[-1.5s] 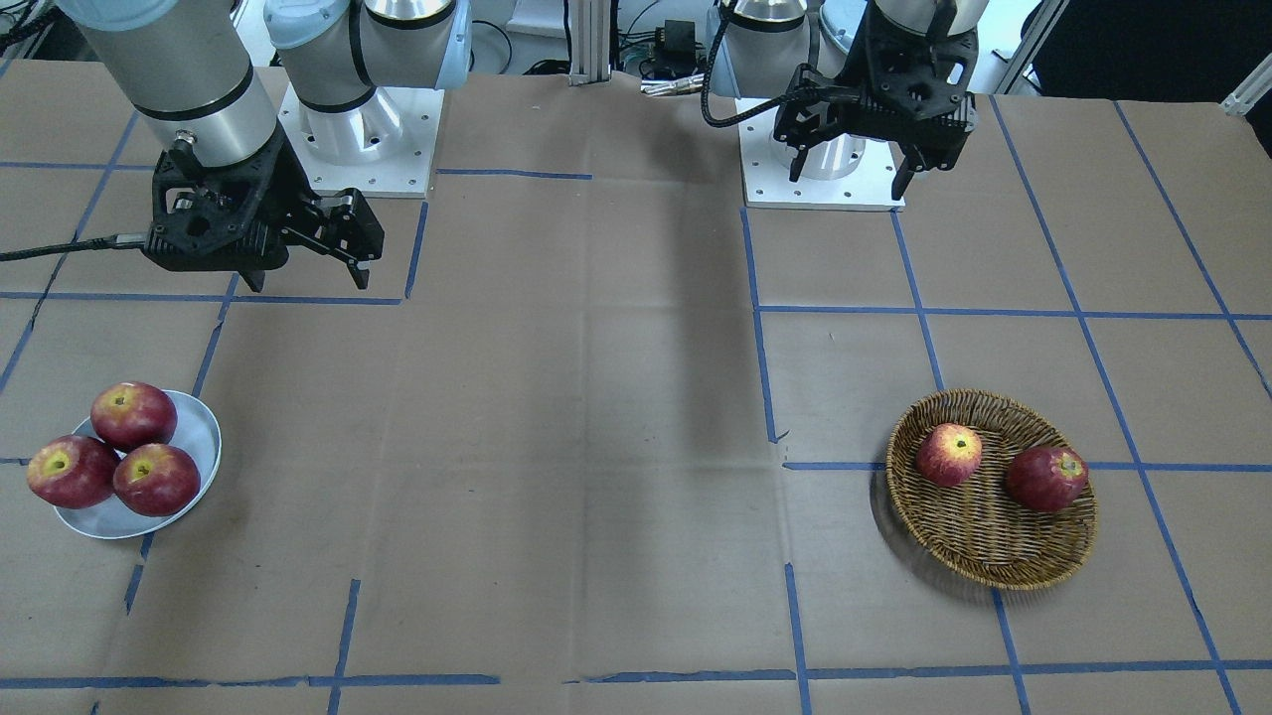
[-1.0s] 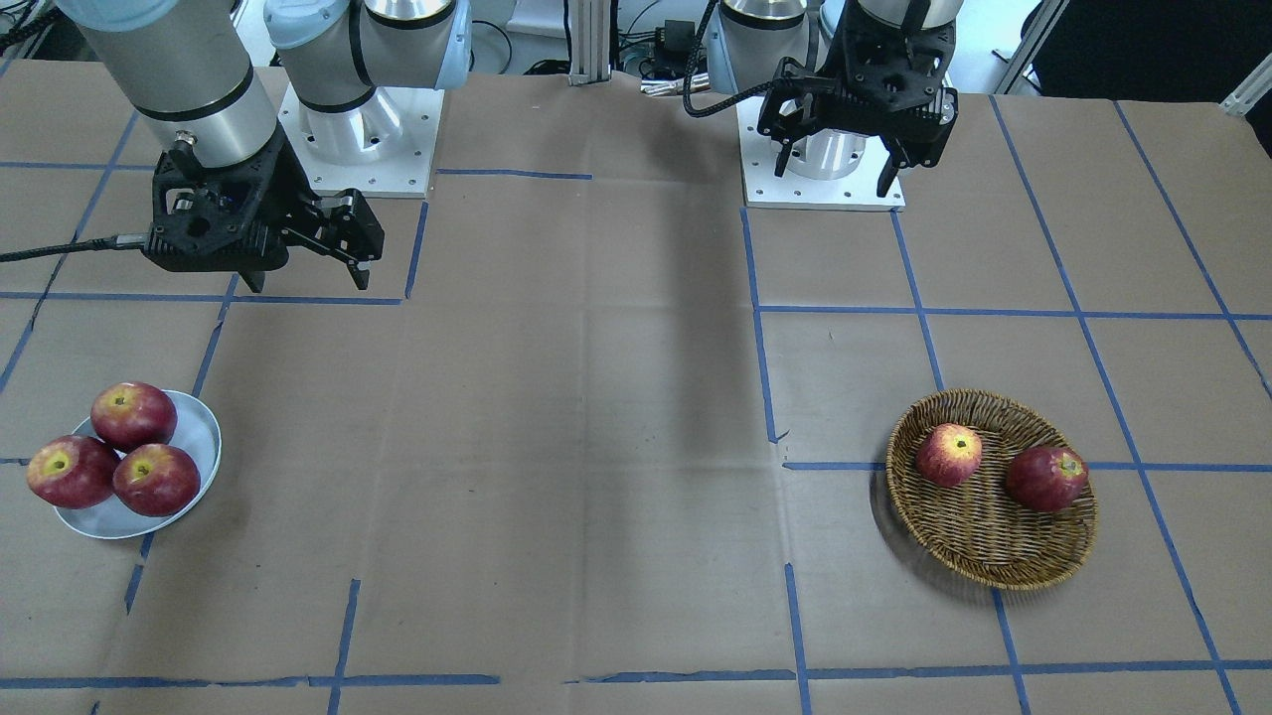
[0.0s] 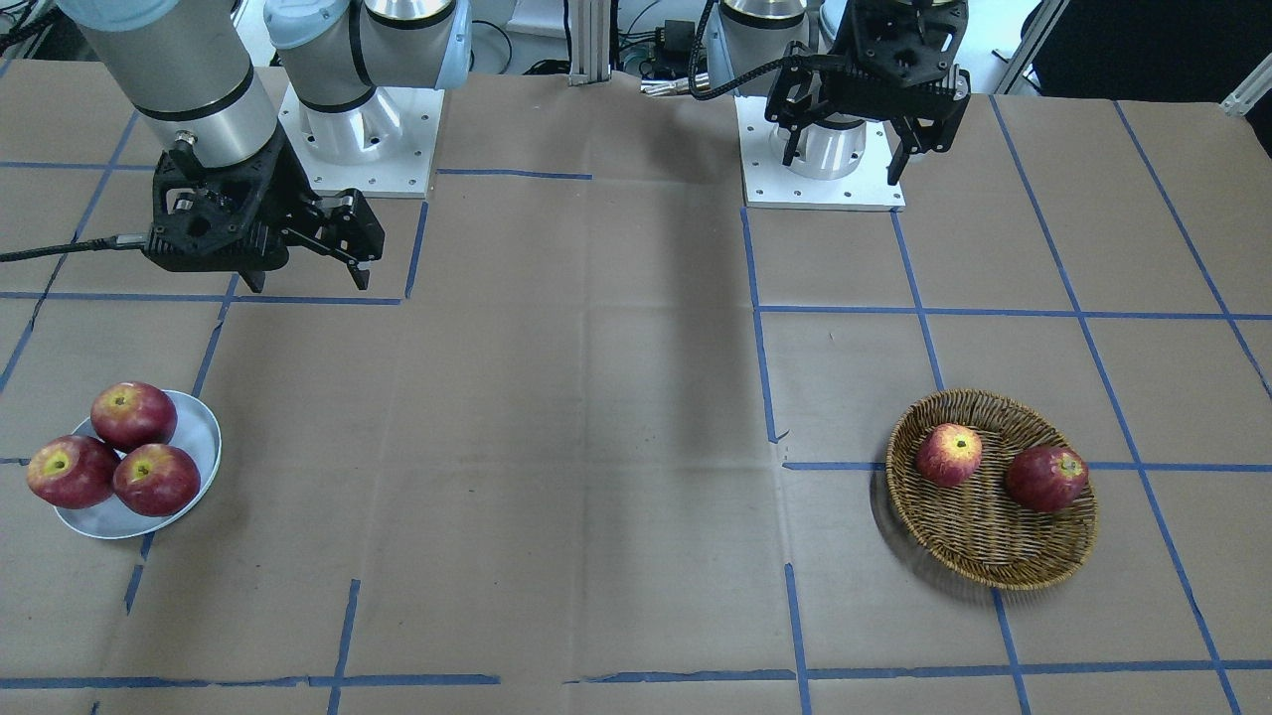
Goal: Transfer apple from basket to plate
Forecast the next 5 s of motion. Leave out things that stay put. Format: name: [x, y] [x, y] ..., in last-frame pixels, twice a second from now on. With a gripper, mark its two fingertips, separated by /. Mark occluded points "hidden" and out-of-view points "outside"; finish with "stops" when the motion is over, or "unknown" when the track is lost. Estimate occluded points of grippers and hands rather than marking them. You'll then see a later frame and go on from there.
red-yellow apple: [950, 455] [950, 455] [950, 455] [948, 456] [947, 457] [945, 458] [851, 445] [729, 428] [625, 424] [580, 451] [580, 451]
robot's left gripper: [888, 179]/[793, 161] [914, 215]/[823, 199] [968, 350]/[887, 327] [971, 422]/[899, 394] [982, 448]/[913, 420] [970, 458]/[915, 435] [966, 456]/[927, 442] [812, 409]/[771, 403] [634, 411]/[595, 407] [597, 445]/[559, 440] [606, 445]/[552, 437]

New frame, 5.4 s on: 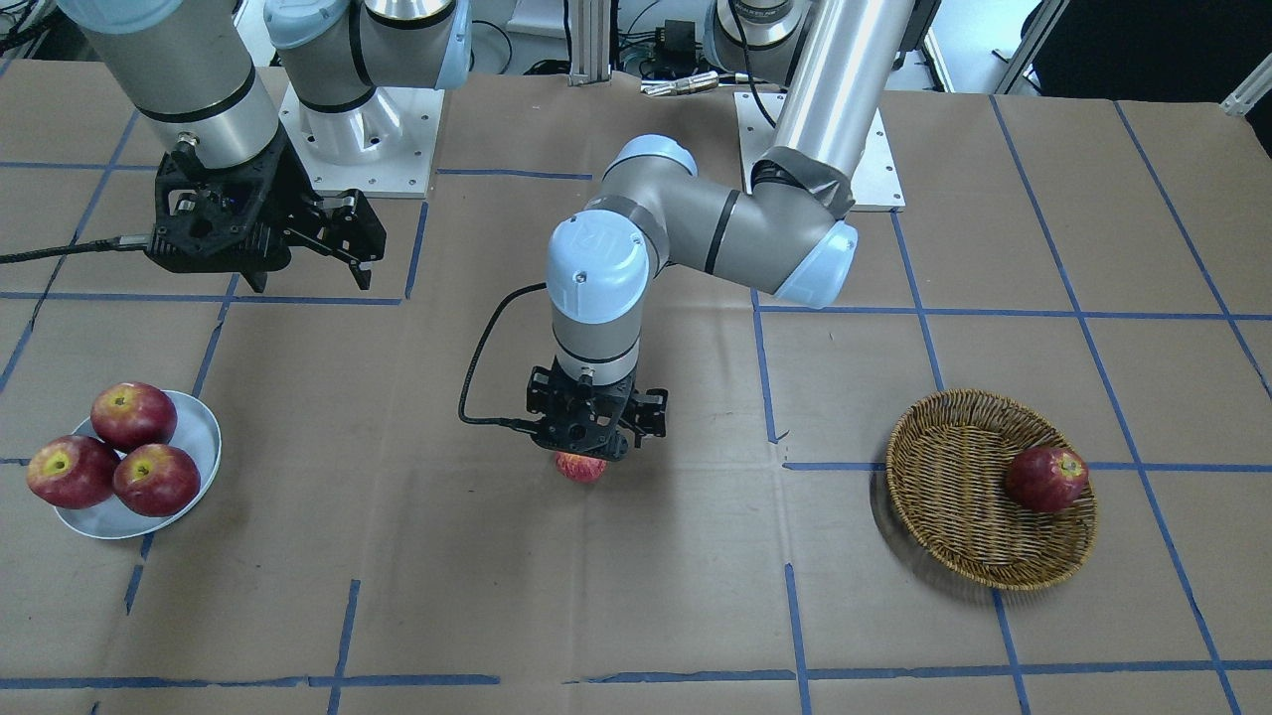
red-yellow apple: [580, 451] [580, 451] [580, 451] [580, 451] [580, 451] hidden hidden hidden hidden hidden [289, 449]
robot's left gripper: [634, 440]/[561, 426] [799, 312]/[711, 293] [862, 197]/[771, 180] stops
robot's right gripper: [363, 281]/[267, 283] [363, 280]/[268, 282] [396, 290]/[300, 291] [519, 349]/[430, 348] [594, 424]/[515, 421] [620, 459]/[547, 457] [615, 455]/[545, 454] [604, 457]/[550, 456] [601, 471]/[551, 469] [527, 472]/[472, 468] [289, 438]/[230, 434]

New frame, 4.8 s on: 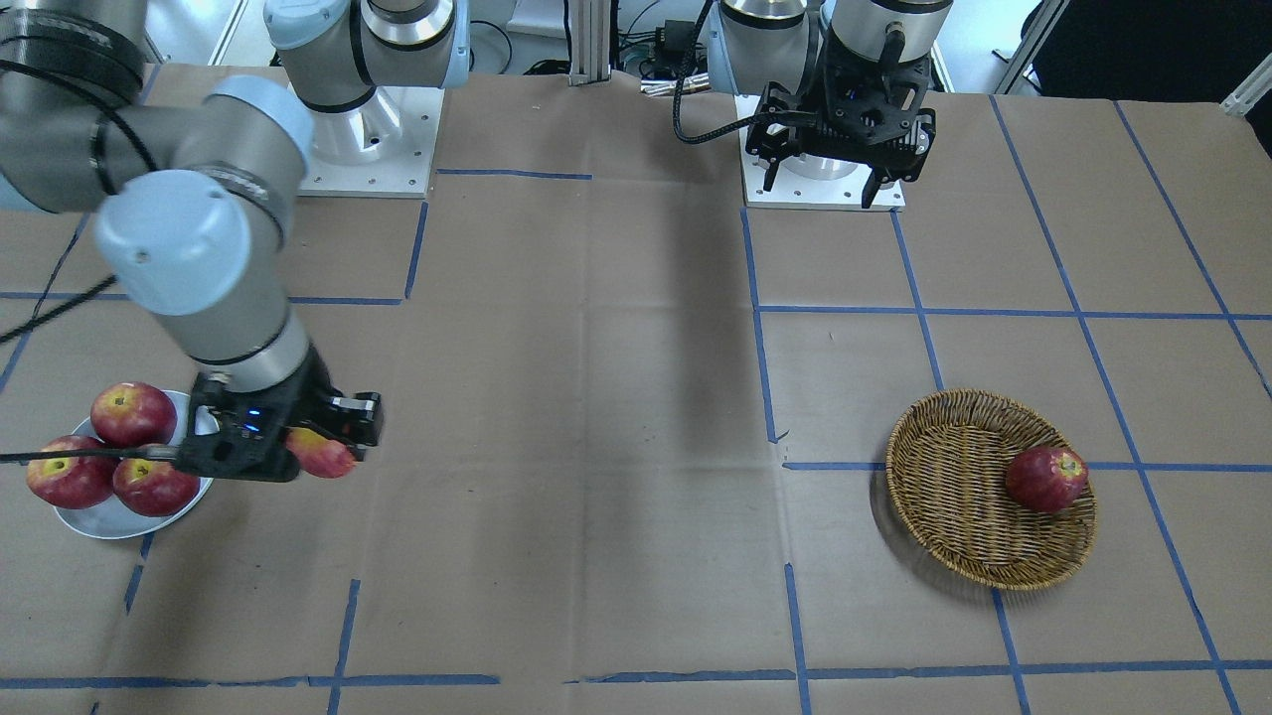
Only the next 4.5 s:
red-yellow apple: [320, 449] [230, 449] [140, 449] [75, 447] [89, 438] [96, 433] stops
robot's right gripper: [373, 452]/[313, 448] [169, 422]/[111, 419] [109, 448]/[50, 449] [114, 453]/[56, 455] [120, 449]/[58, 452] [116, 442]/[26, 445] [129, 403]/[28, 409] [265, 319]/[163, 323] [332, 280]/[233, 285] [341, 268]/[241, 274]

